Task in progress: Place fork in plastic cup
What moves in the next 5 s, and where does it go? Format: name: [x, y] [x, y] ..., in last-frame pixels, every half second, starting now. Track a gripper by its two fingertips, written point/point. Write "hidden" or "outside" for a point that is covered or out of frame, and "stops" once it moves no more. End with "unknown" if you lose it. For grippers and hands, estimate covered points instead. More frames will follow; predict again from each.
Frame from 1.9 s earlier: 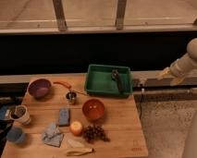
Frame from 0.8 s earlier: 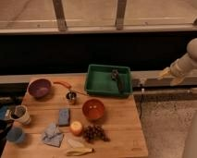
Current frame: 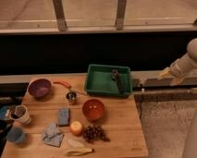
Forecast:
robot's right gripper: [157, 79]/[171, 85] [157, 78]/[170, 83] [149, 69]/[162, 72] [130, 66]/[142, 65] [129, 66]/[141, 65] [120, 67]/[131, 65] [98, 69]/[107, 65] [95, 70]/[104, 65] [98, 75]/[106, 68] [83, 78]/[90, 70] [68, 79]/[74, 70]

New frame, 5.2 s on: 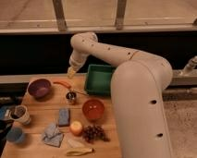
metal fork: [78, 92] [78, 92] [78, 92] [78, 92] [78, 92] [78, 92] [78, 92] [78, 93] [79, 95] [80, 94] [81, 84]
robot's right gripper: [69, 79]/[75, 70] [65, 83]/[71, 75] [61, 89]/[67, 81] [65, 89]/[71, 82] [67, 89]/[73, 82] [68, 92]/[74, 85] [70, 95]/[76, 88] [73, 92]/[74, 91] [72, 93]/[73, 93] [72, 91]/[73, 90] [75, 81]/[75, 81]

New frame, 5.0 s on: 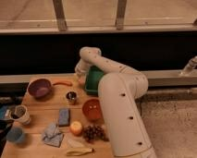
metal fork: [81, 84] [77, 77] [70, 74] [65, 79] [66, 87] [63, 87] [54, 88] [45, 92] [45, 92] [34, 101] [22, 110]
robot's right gripper: [75, 81]/[75, 81] [72, 74]/[73, 73] [65, 70]/[65, 69] [57, 74]/[58, 73] [58, 81]/[59, 80] [58, 81]/[59, 80] [47, 81]/[47, 80] [34, 89]/[34, 88] [34, 89]/[35, 88] [25, 96]/[25, 95] [1, 114]/[1, 113]

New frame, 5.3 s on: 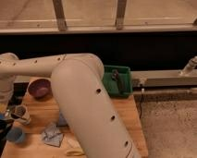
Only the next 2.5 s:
metal fork: [16, 116] [14, 119] [12, 122] [11, 125] [10, 128] [9, 131]
robot's right gripper: outside outside/[0, 114] outside outside outside outside

